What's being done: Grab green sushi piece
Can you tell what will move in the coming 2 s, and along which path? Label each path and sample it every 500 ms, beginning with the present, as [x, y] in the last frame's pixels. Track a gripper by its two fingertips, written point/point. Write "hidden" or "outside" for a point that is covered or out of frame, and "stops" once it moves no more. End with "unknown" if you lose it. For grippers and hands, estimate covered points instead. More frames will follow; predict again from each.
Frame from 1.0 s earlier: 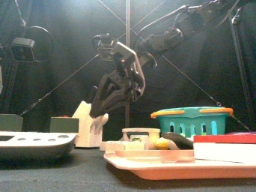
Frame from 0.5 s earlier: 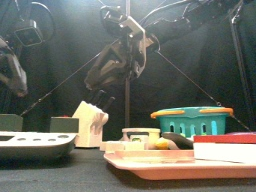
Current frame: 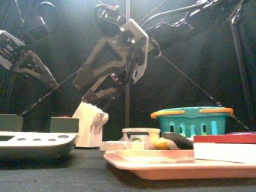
left gripper: [56, 89]/[58, 86] [52, 89]/[55, 87] [50, 89]/[53, 86] [48, 91]/[52, 88] [48, 91]/[51, 89]
right gripper: [77, 88]/[83, 101] [59, 114]/[69, 119] [57, 126]/[66, 128] [57, 129]/[66, 129] [60, 129]/[67, 128]

